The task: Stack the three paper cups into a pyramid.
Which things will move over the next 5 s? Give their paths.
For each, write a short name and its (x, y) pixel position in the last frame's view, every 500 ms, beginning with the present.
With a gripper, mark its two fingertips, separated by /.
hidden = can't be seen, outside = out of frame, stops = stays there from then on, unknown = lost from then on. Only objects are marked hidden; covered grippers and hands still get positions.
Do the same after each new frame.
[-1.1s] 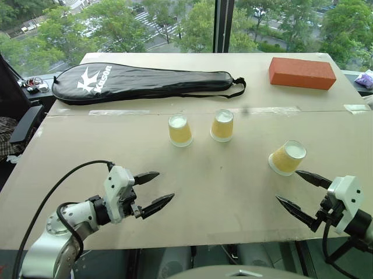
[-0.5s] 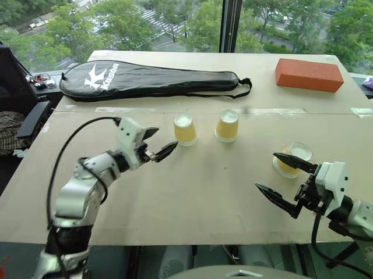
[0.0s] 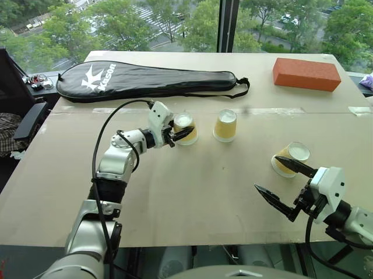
yellow paper cup: (185, 129) (190, 155) (191, 160) stops
yellow paper cup: (224, 126) (224, 126) (224, 126) (229, 125) (236, 124) (243, 123) (234, 150) (226, 162) (220, 166) (217, 170) (217, 170)
left gripper: (181, 118)/(194, 127) (188, 140)/(201, 158) (183, 144)/(196, 169) (174, 150)/(186, 175) (169, 156)/(179, 183) (163, 162)/(173, 191) (157, 168)/(164, 199) (155, 172)/(162, 203) (154, 174)/(161, 206) (153, 176)/(160, 209) (166, 178)/(168, 216)
right gripper: (274, 156)/(254, 185) (277, 155)/(255, 182) (263, 127)/(241, 150) (252, 110)/(234, 130) (249, 108)/(236, 129) (245, 107)/(237, 129) (233, 133)/(226, 154) (223, 146)/(217, 166) (217, 150)/(211, 172) (213, 151)/(207, 177) (259, 116)/(244, 144)

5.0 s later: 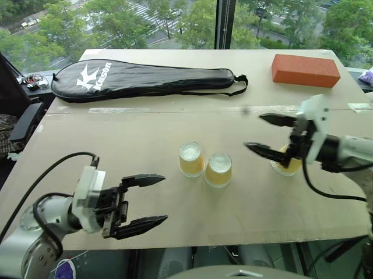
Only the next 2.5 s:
yellow paper cup: (287, 158) (287, 158) (271, 140) (234, 138) (213, 146) (209, 148)
left gripper: (166, 178)/(168, 216) (176, 176)/(175, 213) (175, 178)/(176, 213) (168, 182)/(173, 215) (164, 184)/(172, 215) (163, 183)/(173, 214)
right gripper: (259, 116)/(244, 144) (305, 138)/(281, 154) (279, 125)/(263, 141) (240, 120)/(229, 143) (217, 125)/(209, 156) (212, 126)/(204, 162)

